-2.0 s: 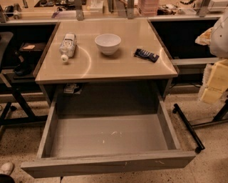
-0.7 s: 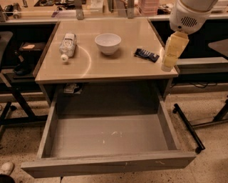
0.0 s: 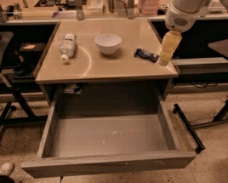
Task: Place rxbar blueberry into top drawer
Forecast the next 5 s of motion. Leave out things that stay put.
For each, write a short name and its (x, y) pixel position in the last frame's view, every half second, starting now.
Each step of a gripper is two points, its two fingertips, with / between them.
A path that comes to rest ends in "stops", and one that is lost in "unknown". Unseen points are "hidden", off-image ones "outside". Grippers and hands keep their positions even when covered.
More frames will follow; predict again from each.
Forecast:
robot gripper with yellow fingers: (162, 64)/(166, 38) (155, 63)/(159, 37) (147, 60)/(152, 36) (145, 61)/(150, 39) (142, 63)/(147, 41) (142, 66)/(146, 44) (141, 68)/(146, 46) (142, 67)/(146, 48) (142, 64)/(145, 51) (142, 61)/(144, 53) (147, 55)/(148, 52)

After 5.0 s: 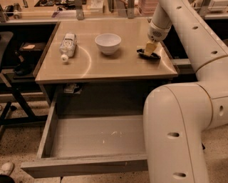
dark blue rxbar blueberry bar: (149, 54) (150, 55) (149, 61) (149, 62) (147, 67) (141, 83) (140, 86) (130, 97) (125, 102) (120, 105) (110, 111)
robot gripper with yellow fingers: (147, 55)/(148, 52) (148, 55)/(150, 52) (148, 60)/(150, 58) (149, 62)/(150, 59) (146, 67)/(148, 64) (140, 84)/(142, 80) (140, 87)/(141, 84) (129, 98)/(131, 95) (124, 103)/(125, 100) (119, 107)/(120, 103) (109, 112)/(110, 108)

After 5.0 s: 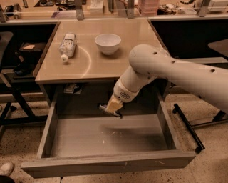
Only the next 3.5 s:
dark blue rxbar blueberry bar: (110, 111) (107, 114) (104, 117) (104, 117) (104, 122) (103, 127) stops
robot gripper with yellow fingers: (109, 112)/(110, 108) (106, 115)/(107, 112) (103, 118)/(104, 115) (103, 118)/(105, 115) (102, 121)/(105, 113) (100, 125)/(107, 109) (99, 130)/(109, 105) (98, 131)/(108, 105)

